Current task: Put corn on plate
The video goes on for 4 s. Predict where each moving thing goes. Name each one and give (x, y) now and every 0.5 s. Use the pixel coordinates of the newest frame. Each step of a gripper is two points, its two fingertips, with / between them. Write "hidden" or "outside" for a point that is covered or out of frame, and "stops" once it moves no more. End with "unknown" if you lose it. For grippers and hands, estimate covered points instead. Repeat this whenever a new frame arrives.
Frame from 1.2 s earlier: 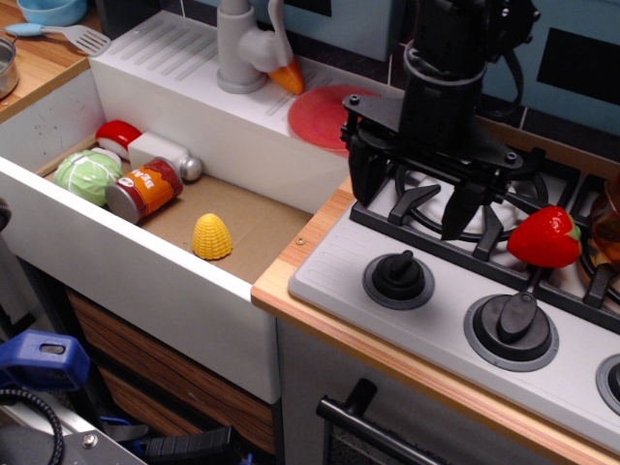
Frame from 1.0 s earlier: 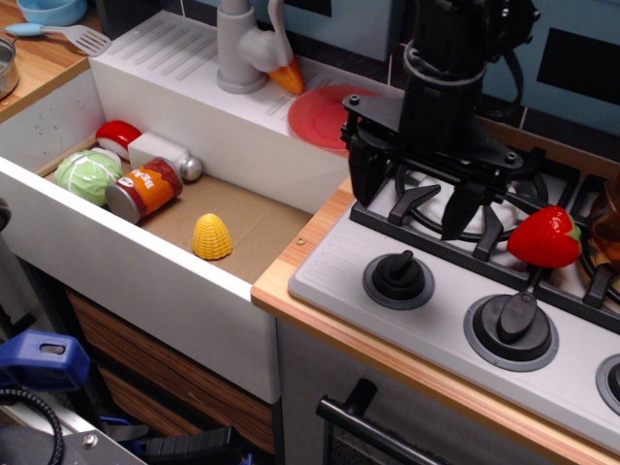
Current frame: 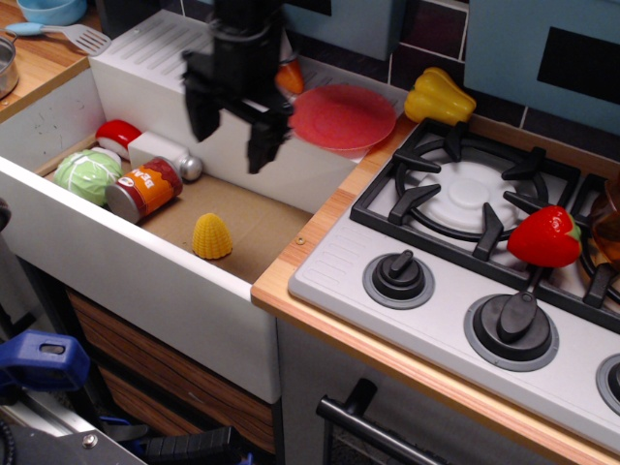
yellow toy corn: (211, 237) (211, 237) (211, 237) (211, 237) (212, 237) (212, 237) (225, 192) (280, 118) (357, 86)
red plate: (342, 117) (342, 117) (342, 117) (342, 117) (342, 117) (342, 117) (342, 117) (337, 112) (328, 112)
black robot gripper: (201, 139)/(254, 172) (186, 169)/(236, 200) (173, 194)/(220, 223) (177, 215)/(225, 244) (182, 222)/(222, 245) (187, 227)/(218, 243) (204, 181)/(230, 195) (263, 89)/(285, 103) (309, 59)/(325, 70)

